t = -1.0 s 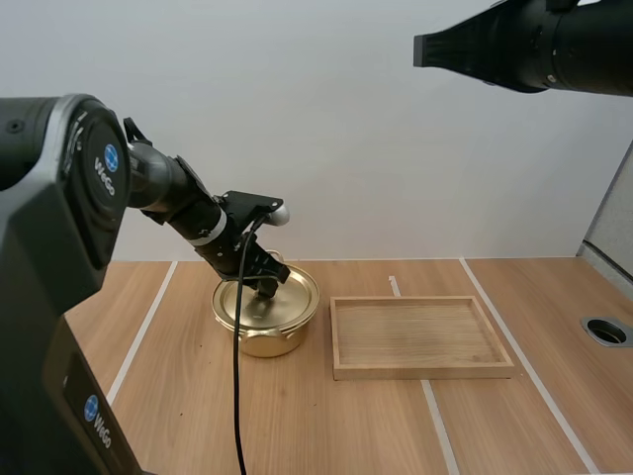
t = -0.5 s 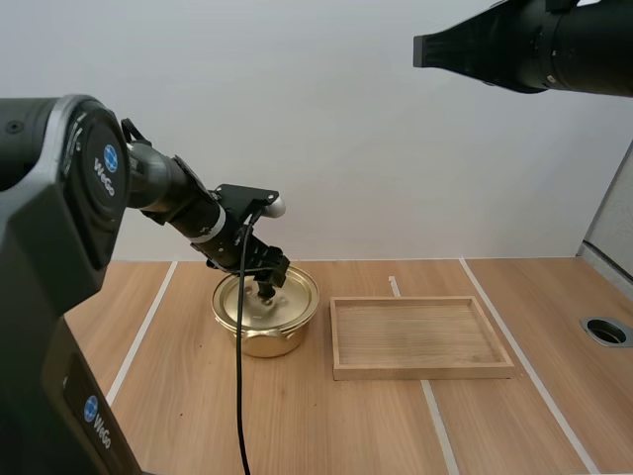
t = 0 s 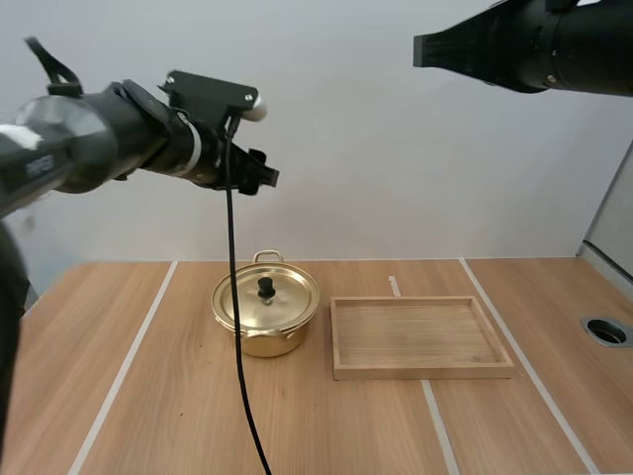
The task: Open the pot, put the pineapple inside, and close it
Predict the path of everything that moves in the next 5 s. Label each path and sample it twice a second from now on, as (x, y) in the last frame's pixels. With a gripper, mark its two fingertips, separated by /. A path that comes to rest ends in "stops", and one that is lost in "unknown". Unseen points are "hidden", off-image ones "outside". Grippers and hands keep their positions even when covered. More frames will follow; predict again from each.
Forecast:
robot's left gripper: (220, 164)/(265, 176) (160, 30)/(230, 49) outside (164, 241)/(164, 241) (177, 327)/(178, 327) (178, 338)/(179, 338) stops
robot's right gripper: (474, 48)/(474, 48) (475, 48)/(475, 48) (475, 48)/(475, 48) (475, 48)/(475, 48) (475, 48)/(475, 48) (475, 47)/(475, 47) (475, 47)/(475, 47) (470, 228)/(470, 228) (459, 331)/(459, 331) (452, 358)/(452, 358) (453, 357)/(453, 357)

